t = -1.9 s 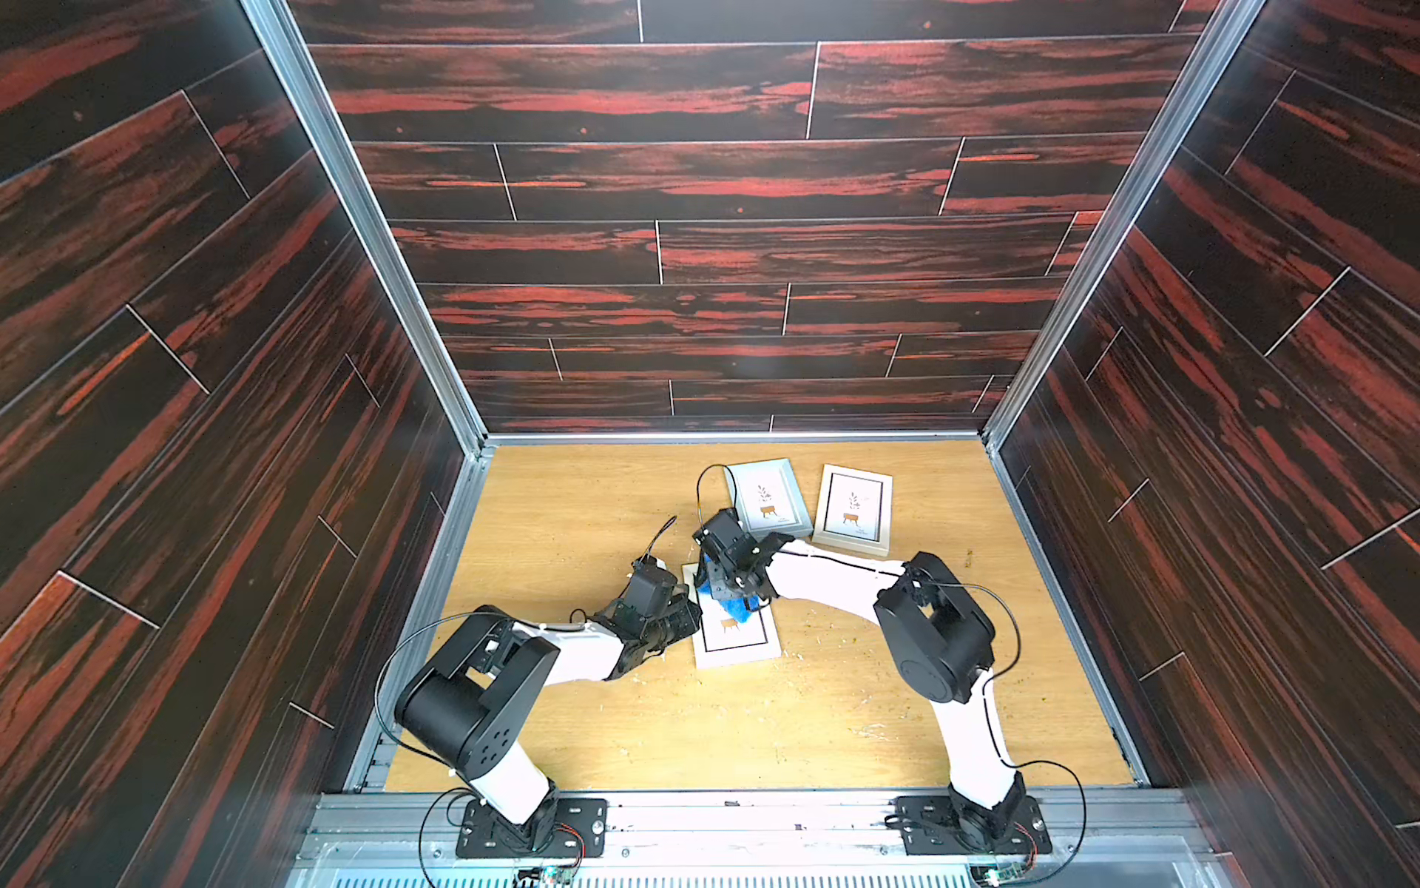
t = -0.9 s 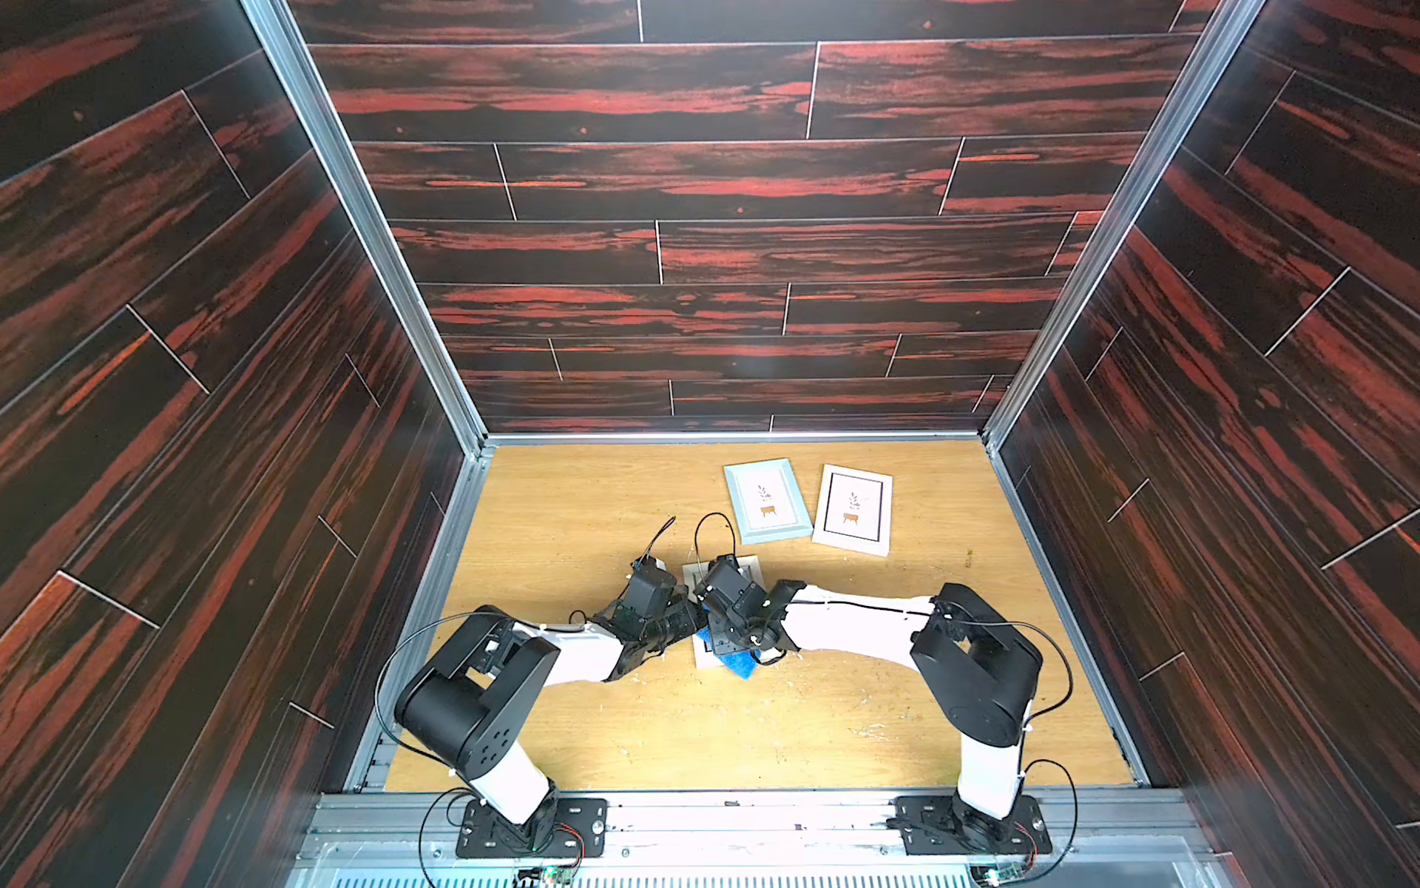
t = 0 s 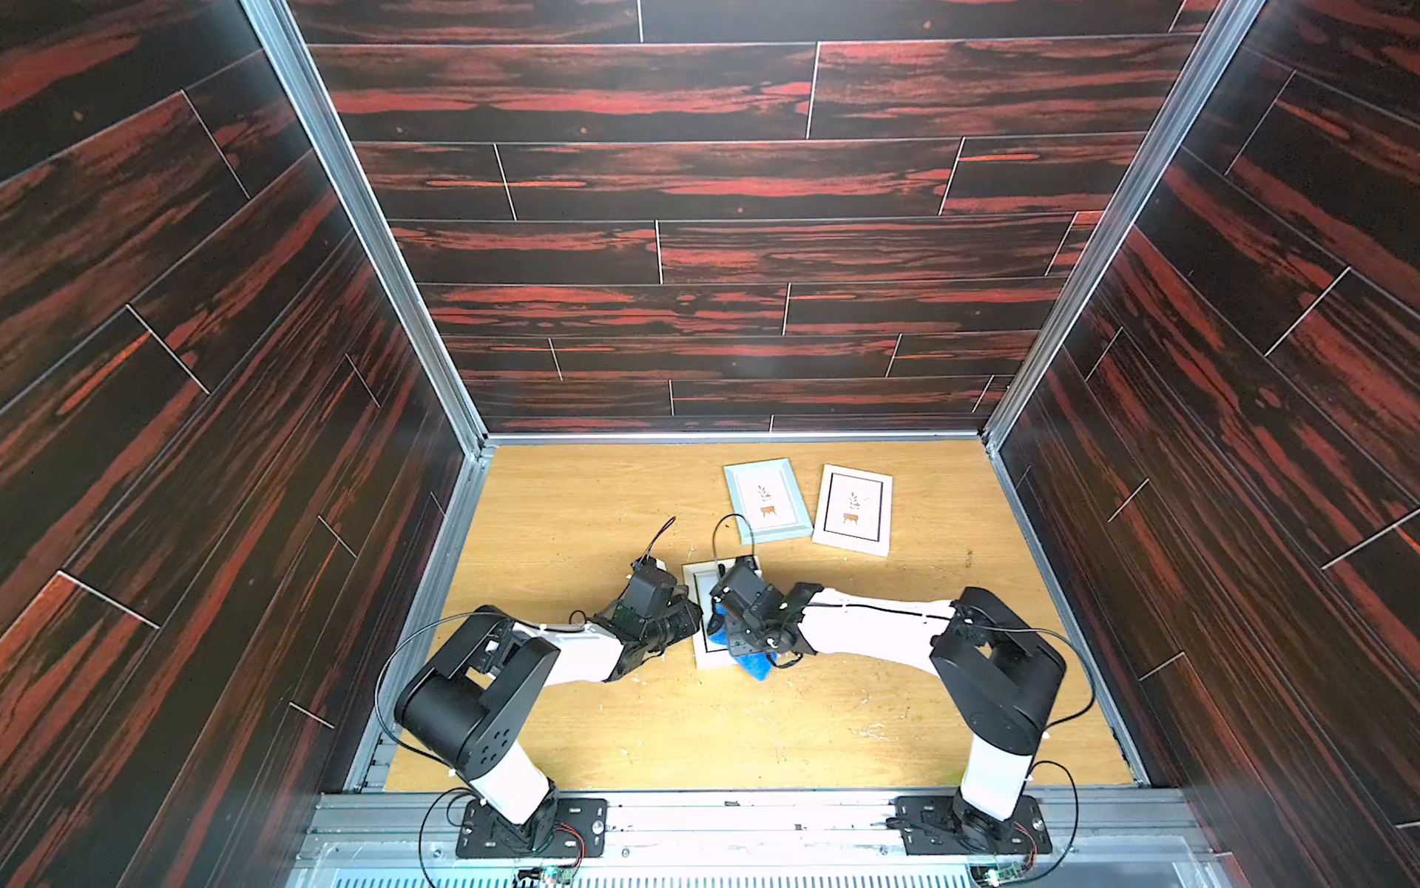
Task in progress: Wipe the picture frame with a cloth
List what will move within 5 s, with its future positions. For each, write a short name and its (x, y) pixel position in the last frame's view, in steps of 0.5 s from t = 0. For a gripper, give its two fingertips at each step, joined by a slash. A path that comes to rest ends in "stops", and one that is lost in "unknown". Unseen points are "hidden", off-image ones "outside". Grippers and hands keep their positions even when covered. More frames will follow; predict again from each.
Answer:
blue cloth: (741, 642) (748, 628) (733, 604) (719, 579) (728, 578) (748, 610) (761, 581) (751, 576) (740, 581) (691, 579) (637, 592)
robot's left gripper: (688, 619)/(699, 613) (688, 619)/(699, 614) (688, 619)/(699, 614) (688, 619)/(699, 614) (685, 619)/(696, 614) (685, 618)/(697, 613) (660, 624)/(687, 617) (681, 583)/(722, 580) (711, 576)/(734, 573) (711, 571)/(713, 570) (614, 570)/(618, 569)
robot's right gripper: (740, 633)/(745, 632) (749, 618)/(754, 618) (736, 578)/(741, 577) (724, 575)/(729, 575) (721, 572)/(725, 571) (747, 606)/(751, 605) (766, 581)/(771, 580) (751, 580)/(754, 580) (733, 584)/(737, 583) (732, 585)/(750, 578) (745, 603)/(771, 596)

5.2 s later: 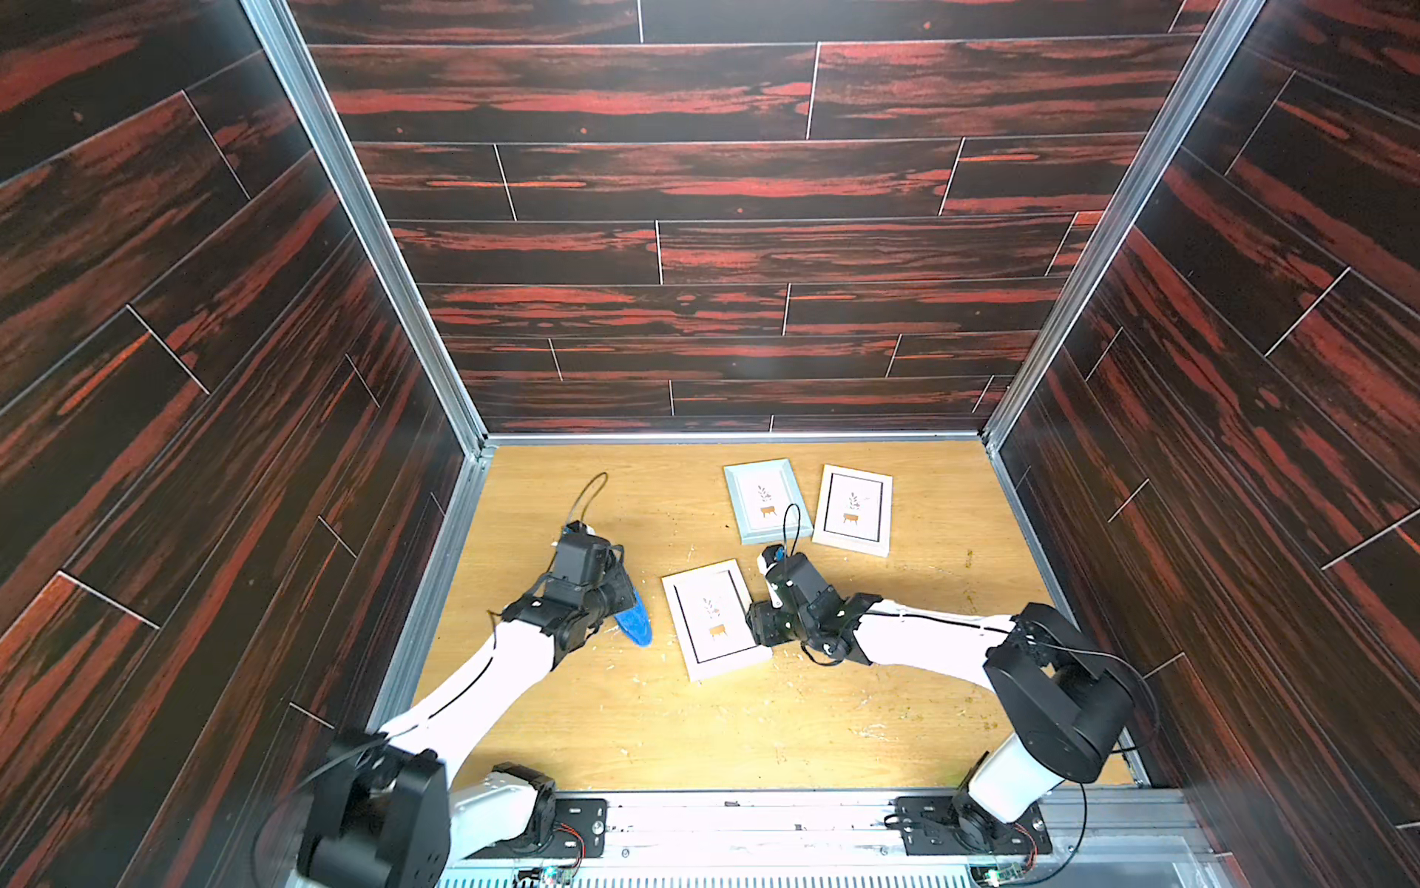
blue cloth: (628, 608) (665, 605) (681, 598) (691, 591) (701, 583) (680, 588) (658, 599) (666, 620) (675, 635) (679, 616) (683, 597)
robot's left gripper: (621, 584)/(624, 583) (686, 591)/(689, 590) (712, 586)/(715, 585) (723, 580)/(726, 579) (720, 579)/(723, 578) (704, 609)/(708, 609) (688, 598)/(692, 597) (683, 603)/(687, 602) (709, 629)/(713, 628) (689, 621)/(692, 619) (695, 592)/(698, 590)

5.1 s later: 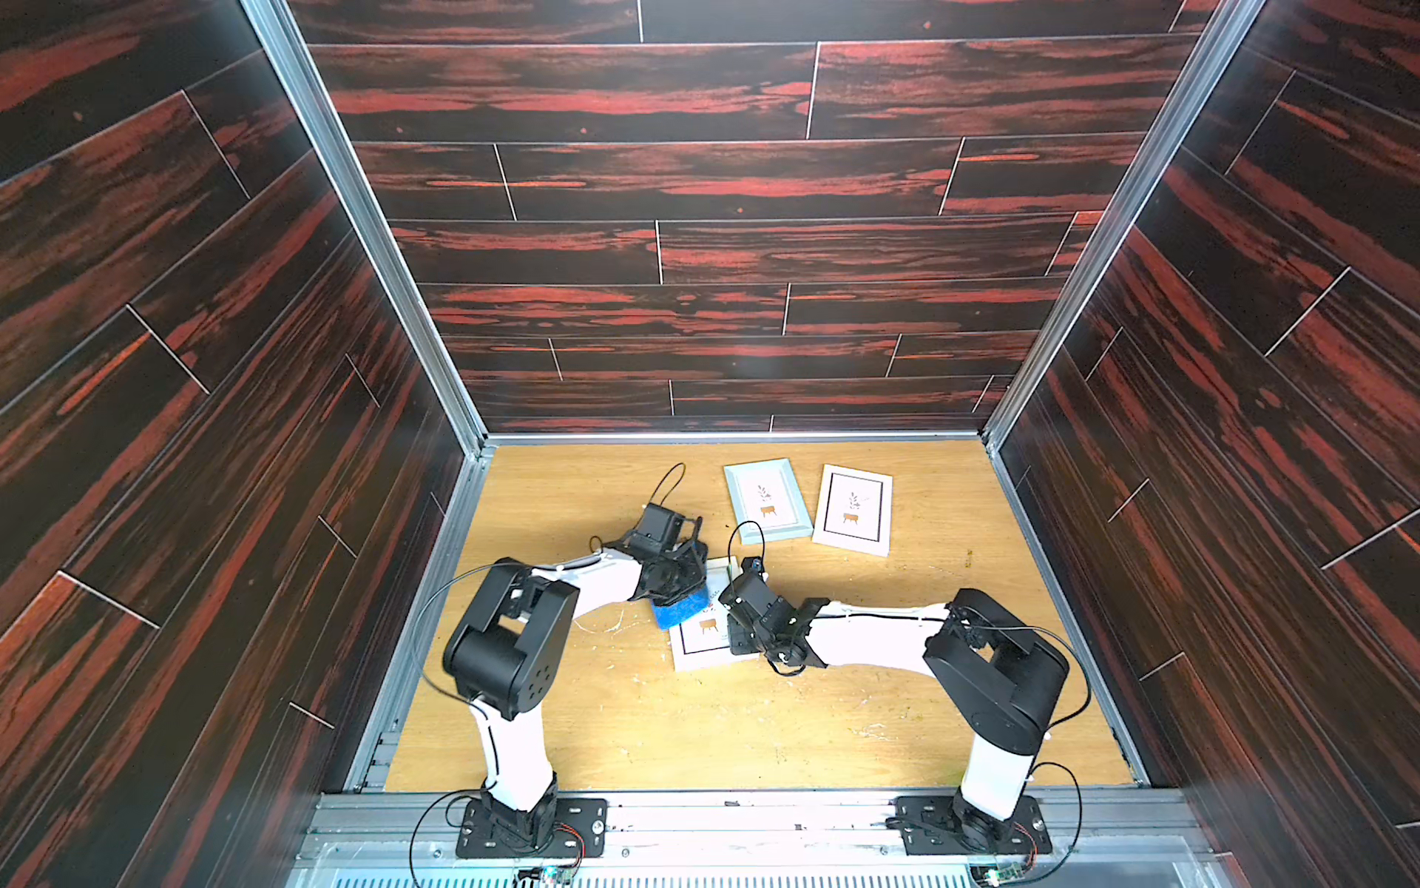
blue cloth: (683, 593) (692, 588) (700, 583) (689, 598) (673, 614) (670, 622) (677, 632) (688, 638) (701, 633) (700, 615) (700, 587)
robot's left gripper: (702, 585)/(705, 583) (709, 579)/(712, 577) (713, 576)/(717, 574) (689, 585)/(693, 584) (681, 576)/(684, 574) (692, 623)/(695, 621) (709, 634)/(712, 632) (700, 631)/(703, 629) (705, 631)/(709, 629) (724, 614)/(727, 612) (729, 583)/(732, 582)

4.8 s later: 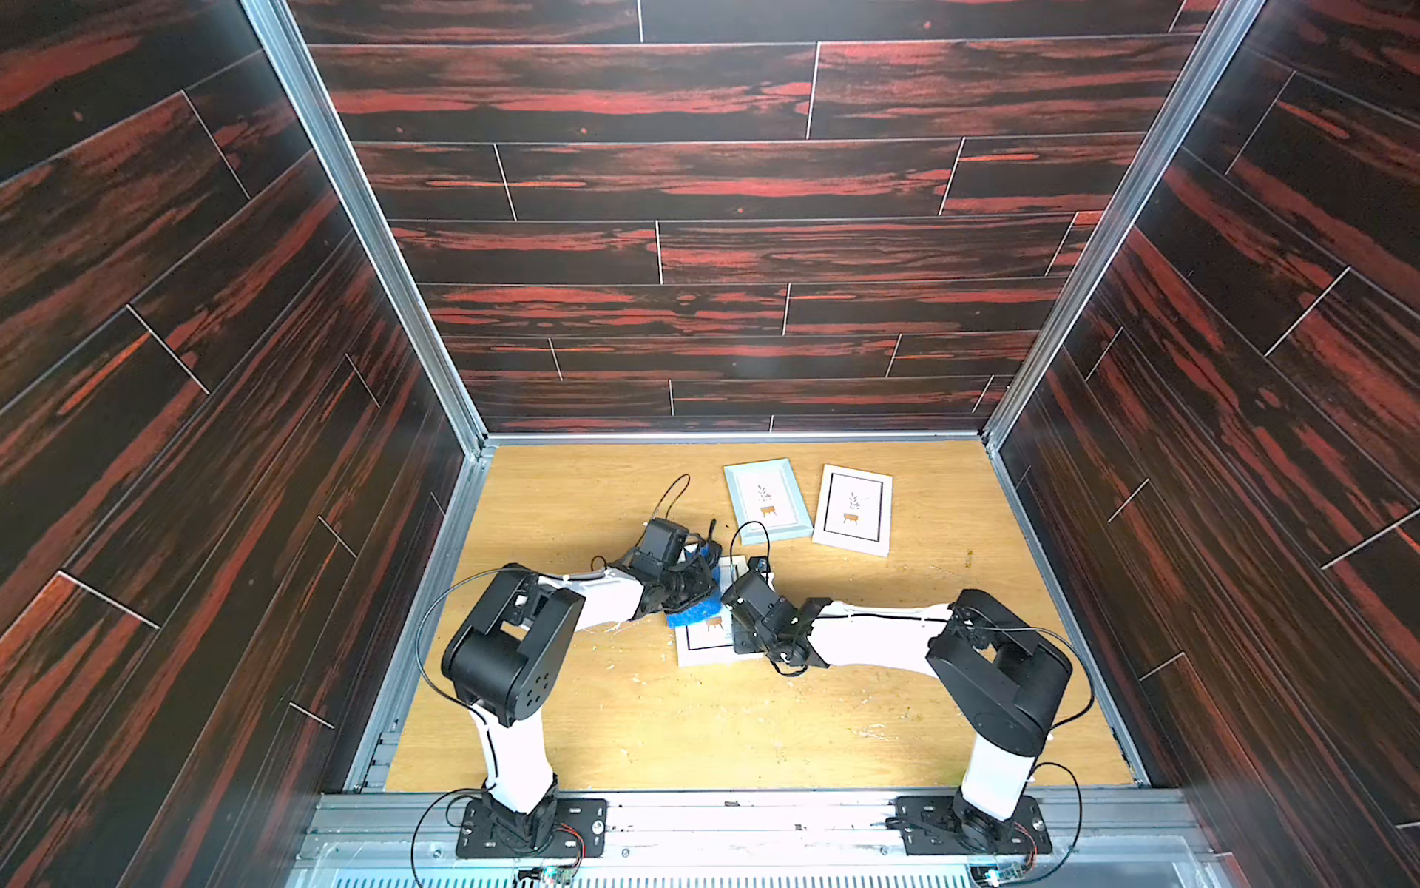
blue cloth: (695, 593) (703, 584) (708, 579) (689, 586) (674, 591) (670, 615) (683, 639) (677, 635) (695, 613) (701, 589) (678, 588)
robot's left gripper: (715, 587)/(718, 585) (713, 577)/(716, 575) (727, 576)/(730, 575) (701, 598)/(704, 596) (693, 578)/(697, 576) (691, 606)/(695, 605) (706, 633)/(710, 631) (696, 625)/(699, 623) (718, 610)/(722, 608) (731, 573)/(734, 571) (733, 577)/(736, 576)

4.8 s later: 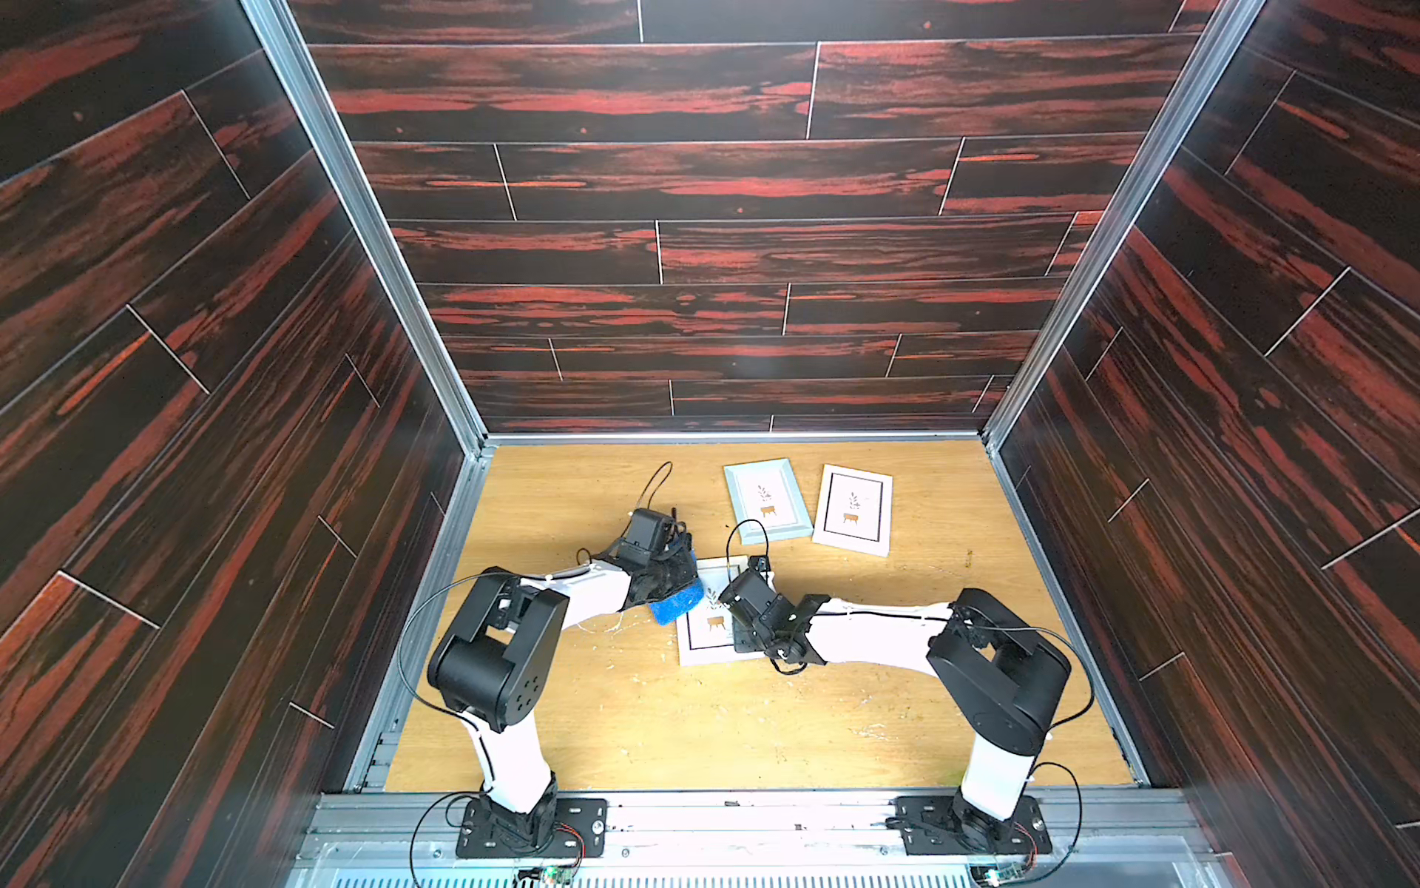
blue cloth: (674, 588) (684, 587) (685, 590) (683, 615) (682, 644) (701, 638) (693, 607) (708, 591) (710, 584) (681, 624) (685, 604)
cream picture frame: (719, 610) (720, 610) (721, 610) (721, 610) (721, 612) (721, 613) (721, 613) (723, 610) (723, 610) (721, 613) (764, 604)
robot's left gripper: (693, 574)/(696, 572) (716, 582)/(720, 580) (737, 580)/(741, 579) (720, 620)/(723, 618) (703, 646)/(707, 645) (730, 636)/(733, 635) (698, 590)/(701, 588) (724, 583)/(727, 582) (731, 580)/(734, 579) (695, 617)/(698, 616) (683, 600)/(686, 599)
robot's right gripper: (745, 625)/(758, 623) (749, 626)/(761, 624) (749, 626)/(762, 624) (748, 626)/(760, 624) (747, 628)/(759, 626) (747, 628)/(759, 626) (747, 628)/(759, 626) (749, 625)/(762, 624) (749, 625)/(762, 624) (747, 626)/(760, 624) (784, 625)/(797, 624)

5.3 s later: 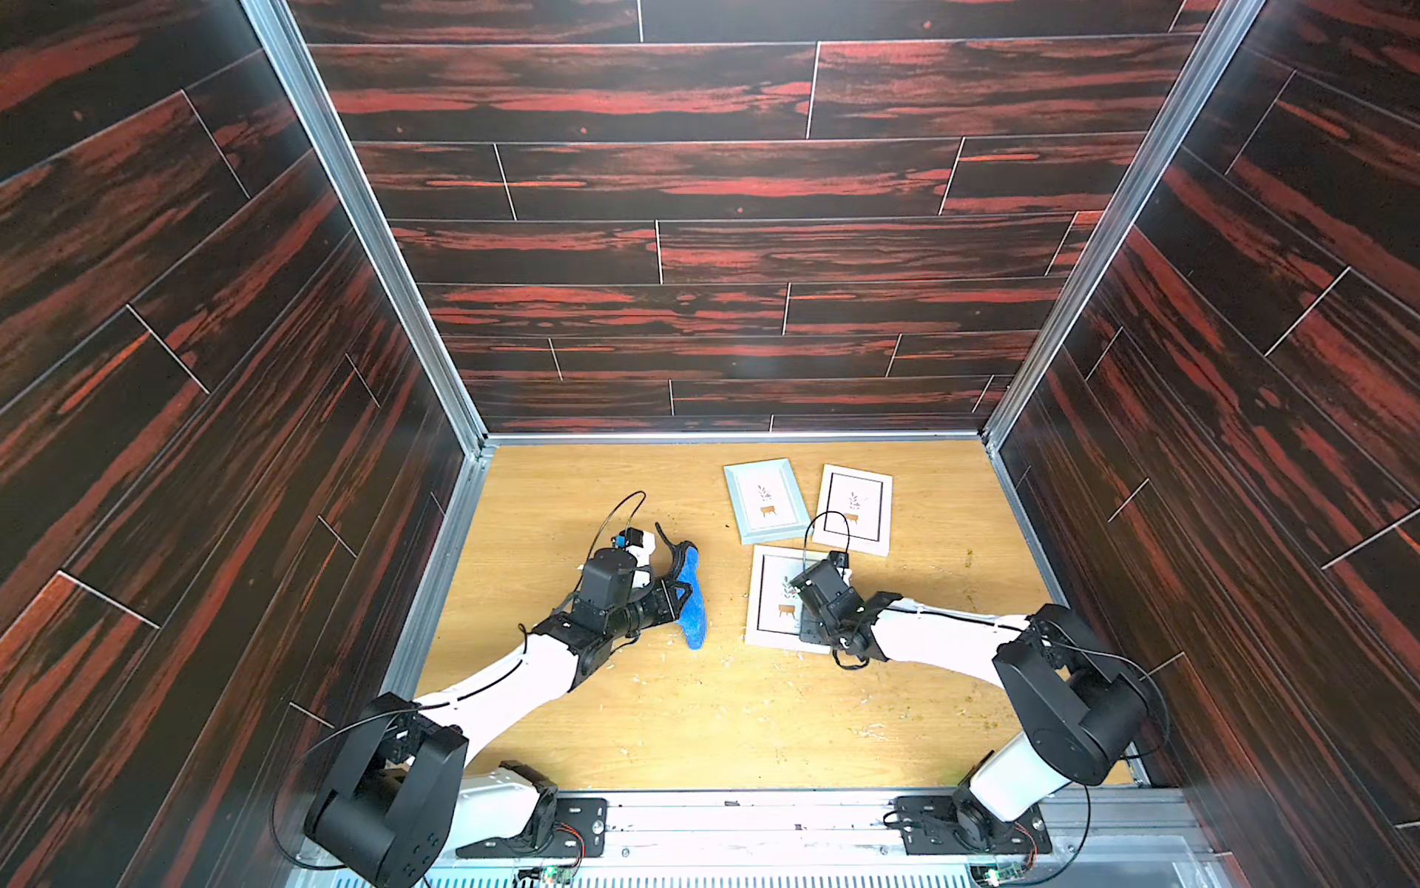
blue cloth: (688, 593) (701, 580) (726, 561) (747, 551) (761, 547) (776, 545) (797, 550) (817, 554) (828, 557) (804, 557) (774, 557)
cream picture frame: (790, 599) (812, 597) (814, 597) (814, 597) (814, 597) (814, 597) (814, 597) (814, 597) (815, 599) (818, 617) (821, 637)
light blue picture frame: (768, 499) (768, 499) (768, 499) (768, 499) (768, 499) (768, 500) (769, 500) (769, 501) (764, 506) (730, 542) (703, 579)
robot's left gripper: (688, 590)/(691, 589) (702, 580)/(705, 579) (727, 554)/(729, 554) (750, 544)/(752, 544) (759, 547)/(760, 547) (717, 525)/(743, 517) (711, 534)/(740, 529) (734, 521)/(759, 519) (736, 521)/(750, 520) (692, 559)/(705, 558) (669, 621)/(683, 619)
robot's right gripper: (815, 620)/(828, 621) (832, 604)/(873, 607) (774, 565)/(805, 566) (744, 580)/(762, 574) (745, 575)/(748, 574) (779, 553)/(784, 553) (827, 571)/(833, 571) (829, 575)/(834, 575) (829, 576)/(834, 576) (811, 575)/(817, 574) (746, 593)/(750, 591)

